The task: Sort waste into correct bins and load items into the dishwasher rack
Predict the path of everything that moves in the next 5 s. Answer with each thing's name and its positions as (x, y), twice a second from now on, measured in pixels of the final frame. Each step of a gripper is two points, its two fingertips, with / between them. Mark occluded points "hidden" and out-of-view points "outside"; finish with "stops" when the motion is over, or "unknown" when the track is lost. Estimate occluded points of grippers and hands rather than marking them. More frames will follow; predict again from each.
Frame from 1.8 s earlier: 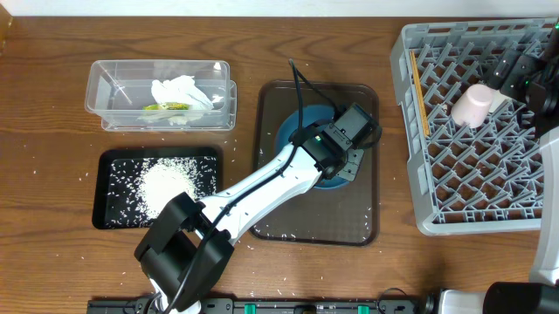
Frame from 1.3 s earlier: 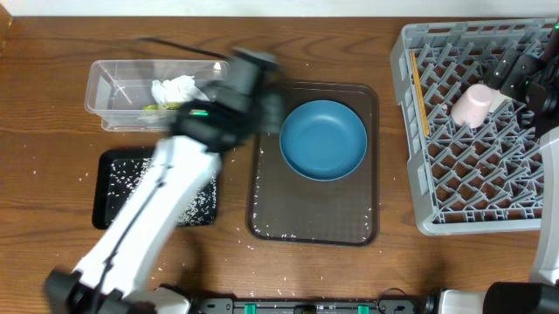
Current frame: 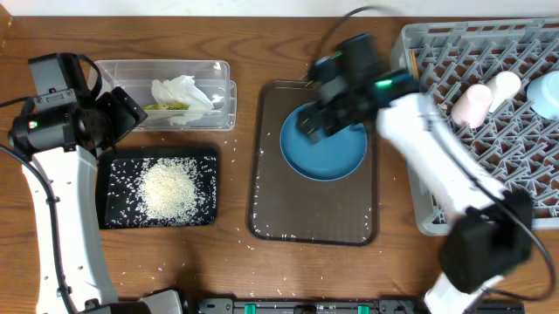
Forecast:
dark blue bowl: (323, 140) (324, 140) (324, 140) (323, 140) (325, 115) (447, 68) (521, 75) (510, 97) (519, 113) (518, 108) (522, 110)
robot's right gripper: (297, 136)/(332, 116) (283, 179)/(300, 160) (288, 178)/(301, 165) (295, 170)/(295, 170) (289, 137)/(289, 137) (424, 63)/(424, 63) (510, 64)/(510, 64) (522, 83)/(522, 83) (526, 98)/(526, 98) (532, 91)/(532, 91) (537, 95)/(535, 99)

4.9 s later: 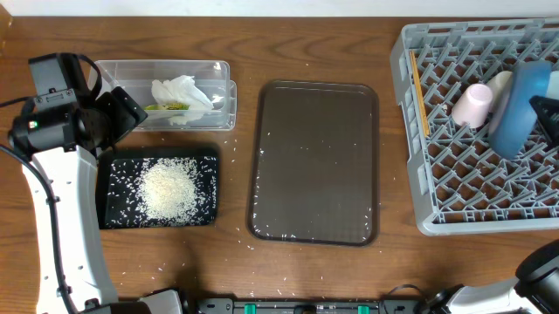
dark blue bowl: (520, 110) (529, 111) (536, 139) (539, 148) stops
robot's right gripper: (534, 94)/(532, 97) (548, 101)/(548, 104) (557, 117)/outside outside (478, 99)/(490, 106) (447, 127)/(471, 131) (431, 181)/(483, 187) (428, 184)/(471, 207) (410, 172)/(451, 185) (392, 171)/(434, 165) (392, 178)/(437, 166)

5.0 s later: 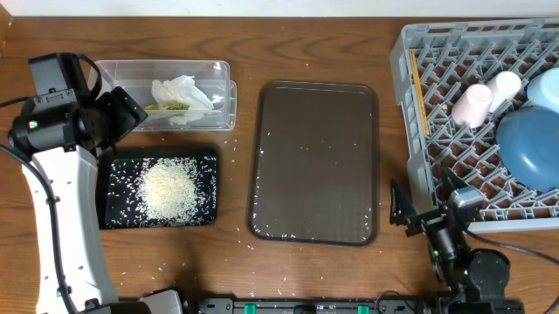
black tray with rice: (157, 188) (157, 188) (157, 188) (157, 188) (157, 188) (157, 188) (157, 188) (157, 193) (157, 198) stops
robot's left gripper: (101, 138)/(134, 110) (101, 138)/(134, 110) (101, 138)/(134, 110) (101, 138)/(134, 110) (101, 138)/(134, 110) (127, 157)/(160, 133) (159, 187)/(191, 173) (168, 200)/(200, 190) (165, 196)/(198, 188) (158, 186)/(193, 179) (165, 178)/(201, 177)

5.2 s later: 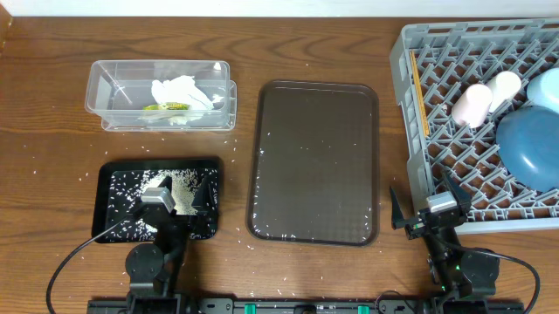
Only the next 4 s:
robot's left gripper: (171, 177)/(207, 178) (165, 176)/(206, 179) (158, 177)/(200, 178) stops

